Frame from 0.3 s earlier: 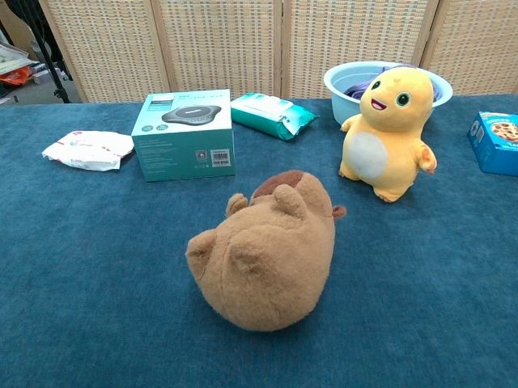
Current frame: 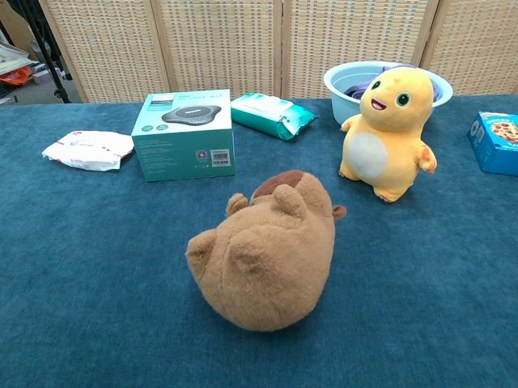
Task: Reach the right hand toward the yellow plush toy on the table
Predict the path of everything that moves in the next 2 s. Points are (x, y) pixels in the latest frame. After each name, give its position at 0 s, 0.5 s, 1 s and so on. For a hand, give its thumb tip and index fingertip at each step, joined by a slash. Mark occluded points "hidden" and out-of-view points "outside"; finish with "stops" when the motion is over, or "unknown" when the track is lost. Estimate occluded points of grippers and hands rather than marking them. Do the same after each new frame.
right robot hand: outside outside (483, 58)/(401, 48) (447, 78)/(380, 70) (429, 96)/(373, 88)

